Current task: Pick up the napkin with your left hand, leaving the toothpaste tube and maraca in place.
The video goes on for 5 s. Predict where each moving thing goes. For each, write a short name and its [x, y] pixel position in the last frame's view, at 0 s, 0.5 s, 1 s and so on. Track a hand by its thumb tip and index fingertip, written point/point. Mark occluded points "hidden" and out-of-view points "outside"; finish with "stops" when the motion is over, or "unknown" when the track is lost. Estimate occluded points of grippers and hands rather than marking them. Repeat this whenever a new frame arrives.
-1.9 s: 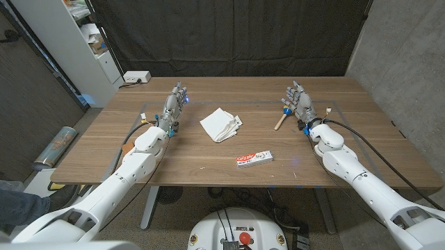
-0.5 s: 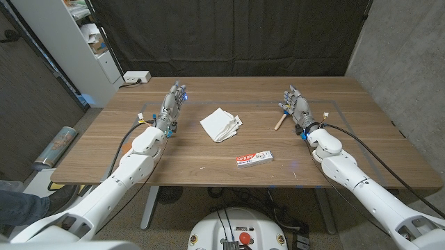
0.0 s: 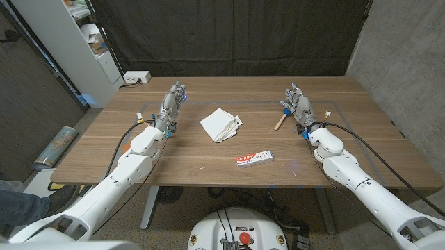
left robot hand: [175, 85]/[178, 81] [174, 84]/[177, 79] [173, 83]/[177, 78] [175, 82]/[179, 77] [180, 81]/[183, 76] [184, 79]/[186, 75] [188, 77]/[189, 74] [193, 76]/[193, 72] [199, 78]/[196, 73] [205, 81]/[199, 73] [209, 84]/[201, 74]

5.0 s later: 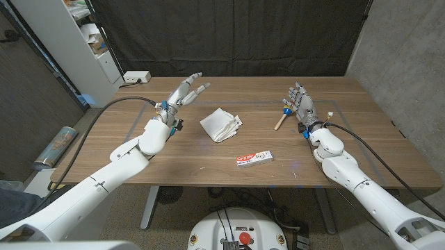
left robot hand: [209, 84]/[201, 74] [213, 87]/[205, 75] [217, 90]/[209, 77] [220, 94]/[211, 80] [222, 98]/[213, 84] [224, 101]/[215, 87] [226, 105]/[215, 90] [227, 111]/[216, 92] [228, 115]/[218, 95] [229, 119]/[219, 99] [230, 121]/[219, 101]

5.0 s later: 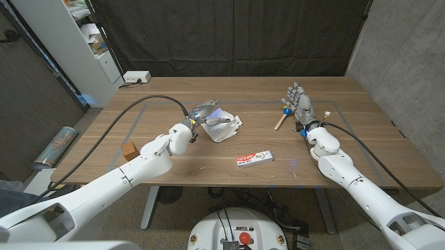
left robot hand: [230, 121]/[219, 101] [231, 123]/[221, 105] [232, 126]/[222, 108] [232, 129]/[222, 111] [231, 131]/[222, 113] [227, 132]/[225, 116] [222, 130]/[225, 119] [219, 128]/[221, 120] [217, 127]/[218, 121] stops

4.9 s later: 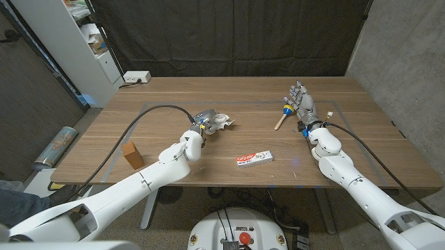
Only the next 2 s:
white paper napkin: [218, 122] [217, 117] [218, 113] [218, 109] [219, 106]
left robot hand: [216, 125]/[217, 119] [215, 121]/[216, 115] [216, 117]/[217, 110] [217, 113]/[218, 106] [218, 109]/[219, 101]

